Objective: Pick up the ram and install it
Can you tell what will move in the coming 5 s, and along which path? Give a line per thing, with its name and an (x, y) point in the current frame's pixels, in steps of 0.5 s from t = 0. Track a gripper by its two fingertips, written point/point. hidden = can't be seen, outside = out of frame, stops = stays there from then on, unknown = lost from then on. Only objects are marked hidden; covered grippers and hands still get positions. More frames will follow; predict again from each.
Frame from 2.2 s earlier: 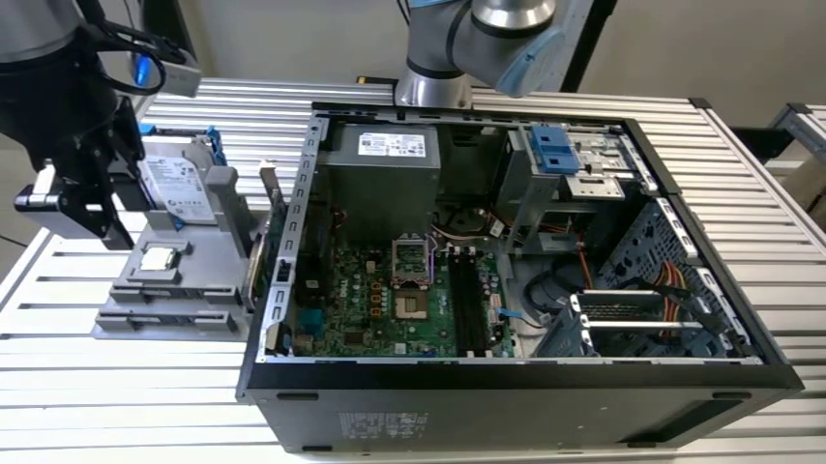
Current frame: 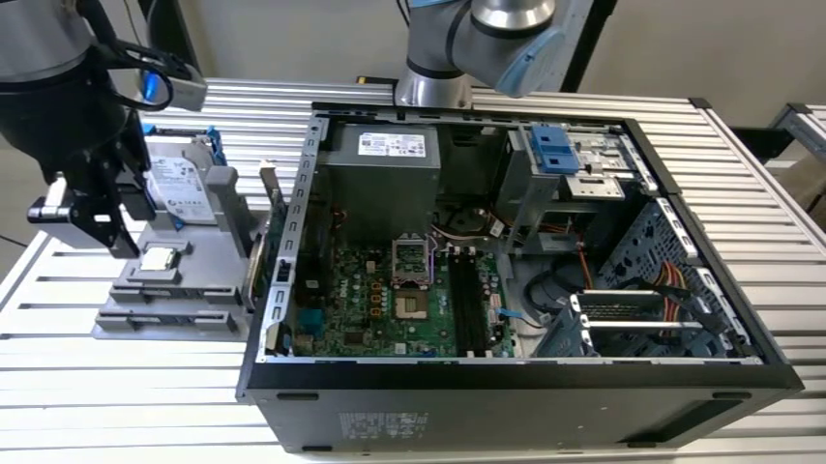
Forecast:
gripper: (145, 196)/(116, 265) (146, 199)/(117, 267) (148, 201)/(119, 269) (149, 203)/(121, 271) (150, 205)/(122, 273) (151, 207)/(123, 274) (152, 209)/(124, 276) (154, 211)/(127, 279) (155, 214)/(129, 281) stops

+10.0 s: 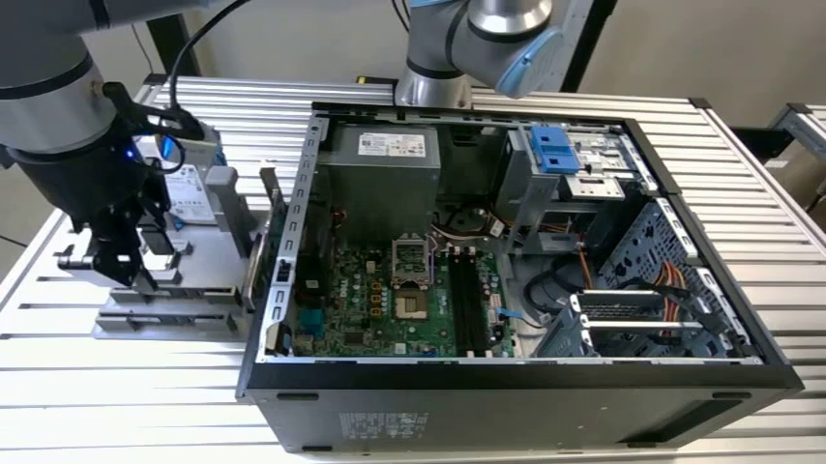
gripper: (165, 233)/(134, 300) (165, 238)/(133, 305) (164, 242)/(133, 310) (164, 245)/(133, 313) (164, 247)/(133, 316) (164, 249)/(132, 319) (163, 252)/(132, 322) (164, 256)/(132, 326) stops

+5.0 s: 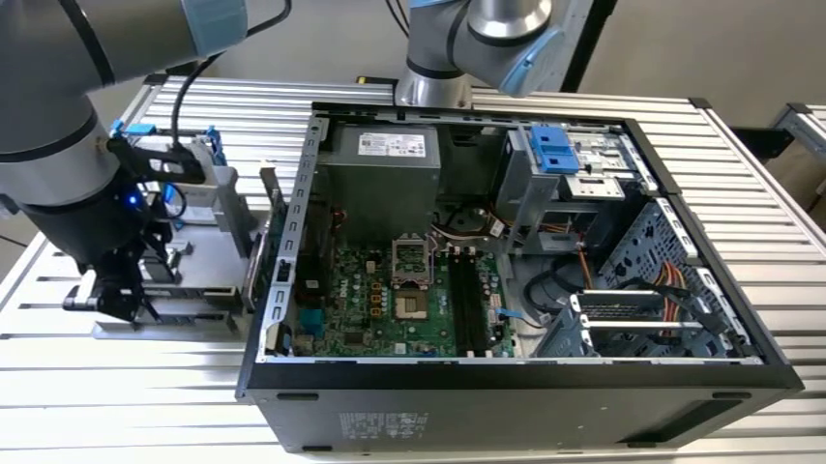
gripper: (166, 261)/(135, 331) (168, 265)/(138, 334) (170, 269)/(141, 337) (172, 271)/(142, 340) (173, 273)/(142, 341) (173, 275)/(143, 343) (174, 276)/(144, 344) (174, 278)/(145, 346) (175, 280)/(146, 348) (176, 284)/(147, 351) (176, 288)/(147, 356)

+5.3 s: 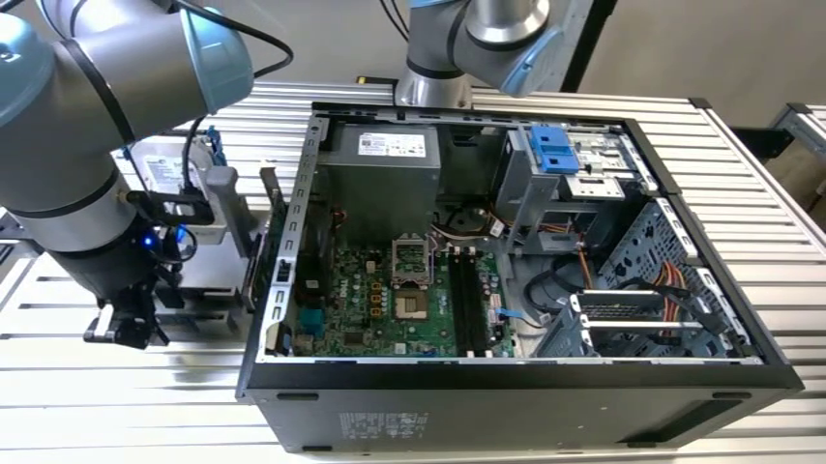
gripper: (176, 288)/(147, 356) (176, 288)/(147, 356) (176, 288)/(147, 356) (176, 288)/(147, 356) (176, 288)/(147, 356) (176, 288)/(147, 356) (175, 288)/(148, 356) (171, 304)/(156, 342) (166, 325)/(166, 325) stops

